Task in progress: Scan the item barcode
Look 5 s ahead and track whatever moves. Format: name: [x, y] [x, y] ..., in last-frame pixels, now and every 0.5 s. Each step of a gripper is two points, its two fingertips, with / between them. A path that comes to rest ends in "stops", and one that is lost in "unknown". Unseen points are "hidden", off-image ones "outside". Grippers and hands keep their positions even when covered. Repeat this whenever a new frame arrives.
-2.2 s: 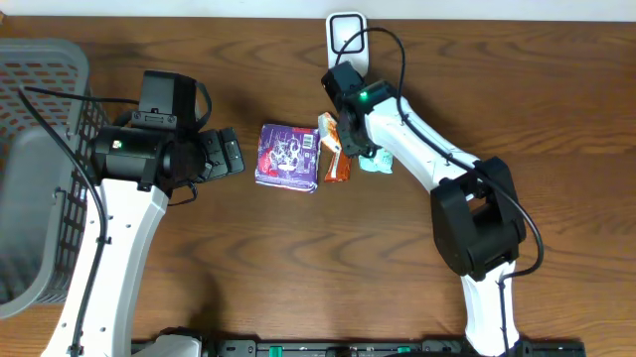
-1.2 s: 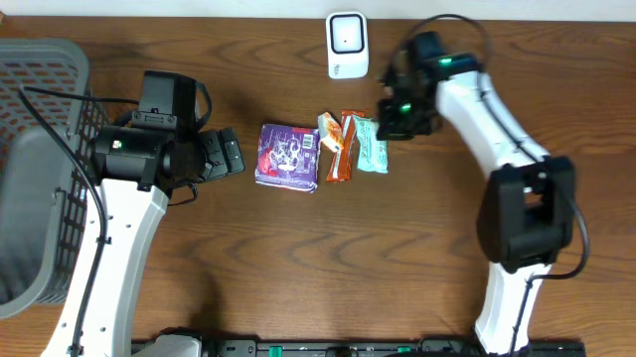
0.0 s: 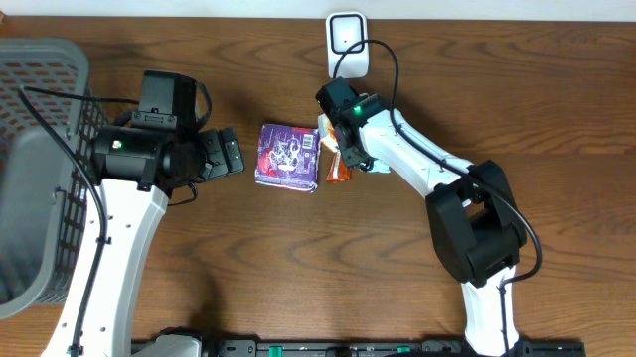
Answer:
mint green packet: [373, 146] [376, 147] [380, 148] [393, 158] [396, 161] [394, 152] [383, 115] [365, 52] [400, 27] [495, 45] [593, 85]
right gripper: [358, 167]/[372, 164] [364, 161]/[374, 162] [373, 153]/[378, 157] [399, 148]/[416, 157] [392, 158]/[419, 163] [382, 157]/[401, 159] [372, 124]/[381, 129] [353, 68]/[359, 74] [388, 41]/[393, 48] [486, 47]/[492, 54] [520, 75]/[555, 99]

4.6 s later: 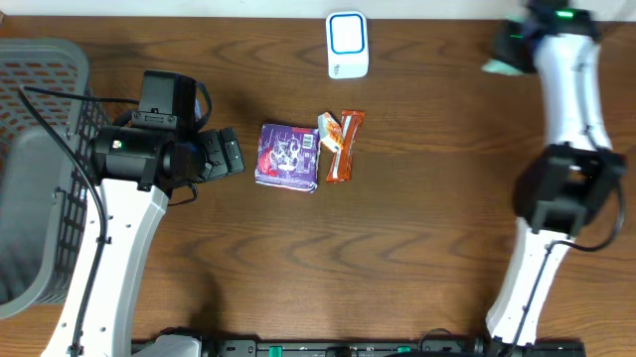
mint green packet: [508, 48] [606, 91] stops
small orange packet: [330, 132] [330, 132] [330, 132] [330, 132] [330, 132] [339, 139] [372, 135] [397, 141] [423, 147] [428, 148] [428, 148]
long red snack bar: [345, 146] [345, 146] [345, 146] [345, 146] [345, 146] [357, 148] stops
right gripper: [499, 48]/[505, 55] [523, 79]/[562, 106] [386, 117]/[428, 125] [307, 129]/[348, 121] [317, 133]/[347, 130] [332, 140]/[344, 140] [373, 135]/[379, 138] [383, 141]/[401, 139] [394, 147]/[423, 140] [414, 142]/[441, 143] [436, 135]/[459, 148]

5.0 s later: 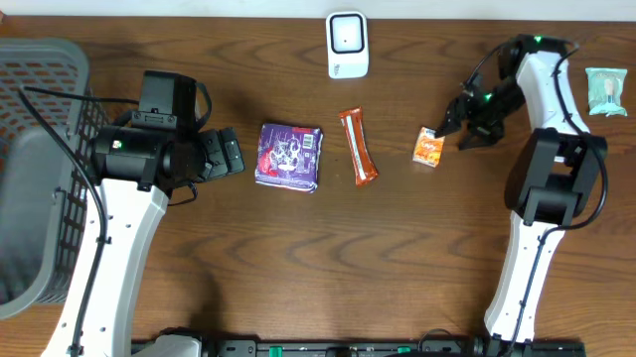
small orange packet: [428, 148] [427, 148] [426, 148] [423, 148] [420, 149] [417, 150] [414, 153] [417, 157] [425, 160] [418, 157] [396, 138]
right gripper: [436, 135]/[459, 148] [433, 134]/[458, 145] [430, 132]/[457, 141] [423, 136]/[447, 142] [415, 141]/[433, 144] [407, 146]/[420, 146] [413, 150]/[422, 154] [424, 149]/[434, 157] [430, 149]/[446, 158] [416, 154]/[428, 160] [396, 137]/[402, 140]

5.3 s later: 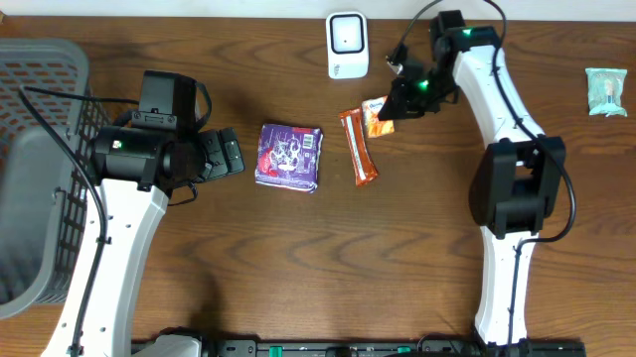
small orange packet: [378, 117] hidden hidden hidden [547, 59] [581, 87] [576, 88] stops
right gripper: [379, 116]/[385, 119] [369, 77]/[376, 79] [346, 43]/[355, 44] [378, 37]/[388, 37] [529, 52]/[545, 55] [528, 86]/[569, 92] [426, 97]/[470, 104] [351, 127]/[396, 124] [339, 144]/[383, 140] [341, 156]/[385, 151] [338, 152]/[381, 147]

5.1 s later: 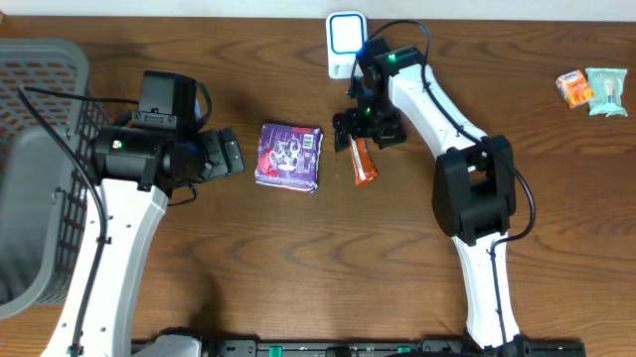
long red snack bar: [358, 147] [355, 147] [377, 142] [404, 134] [395, 134] [401, 158] [403, 158] [393, 149] [364, 85] [343, 32] [389, 33]
right gripper: [338, 151]/[381, 147] [348, 140]/[363, 141] [366, 131]/[376, 131] [385, 131]/[397, 129] [366, 161]/[379, 158] [356, 145]/[381, 143] [393, 138]/[418, 135] [384, 144]/[394, 142] [356, 82]/[367, 83] [335, 37]/[345, 39] [381, 36]/[392, 38]

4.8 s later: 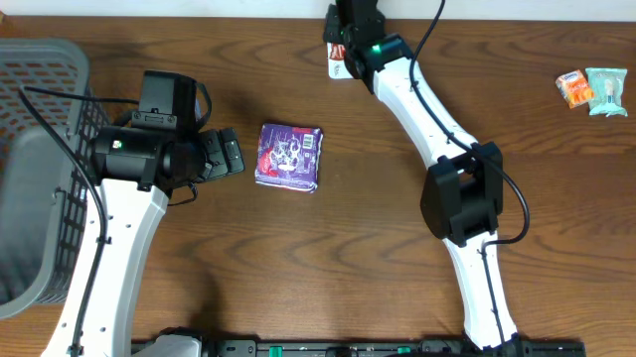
long red snack bar: [340, 28] [463, 40] [535, 74] [565, 113] [563, 119] stops
purple square pack: [288, 157] [288, 157] [288, 157] [288, 157] [288, 157] [288, 157] [288, 161] [287, 170] stops
right gripper: [330, 36]/[342, 38] [458, 36]/[468, 39] [534, 57]/[549, 60] [562, 76]/[585, 83] [532, 35]/[571, 61] [381, 95]/[412, 102] [294, 146]/[321, 140] [297, 163]/[326, 159] [287, 127]/[307, 129] [287, 148]/[307, 146] [296, 151]/[304, 149]

